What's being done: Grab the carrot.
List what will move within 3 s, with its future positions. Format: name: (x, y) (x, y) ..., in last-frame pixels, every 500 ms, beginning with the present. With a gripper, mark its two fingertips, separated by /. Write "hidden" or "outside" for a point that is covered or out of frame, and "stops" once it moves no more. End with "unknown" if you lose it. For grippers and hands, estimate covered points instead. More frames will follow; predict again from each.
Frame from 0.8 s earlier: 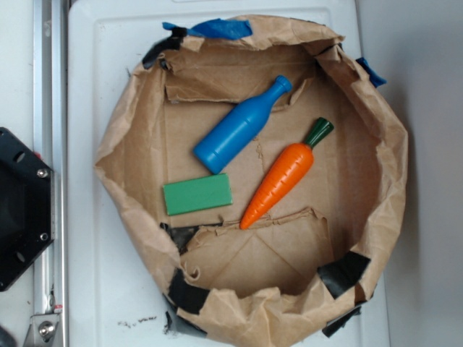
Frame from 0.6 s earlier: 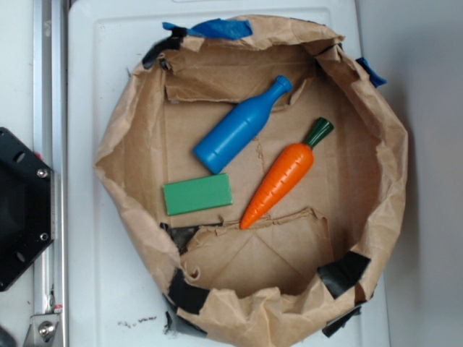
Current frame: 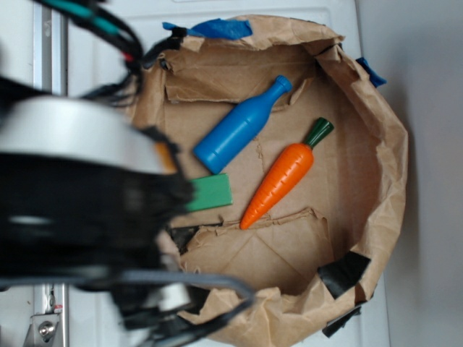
orange toy carrot: (285, 173) (285, 174) (288, 176) (290, 179) (274, 169) (254, 157) (242, 149)
robot's right gripper: (138, 166)/(170, 260) (278, 155)/(326, 215) (270, 153)/(309, 206) (275, 158)/(308, 206) (276, 171)/(297, 210) (265, 157)/(278, 211) (259, 115)/(260, 179)

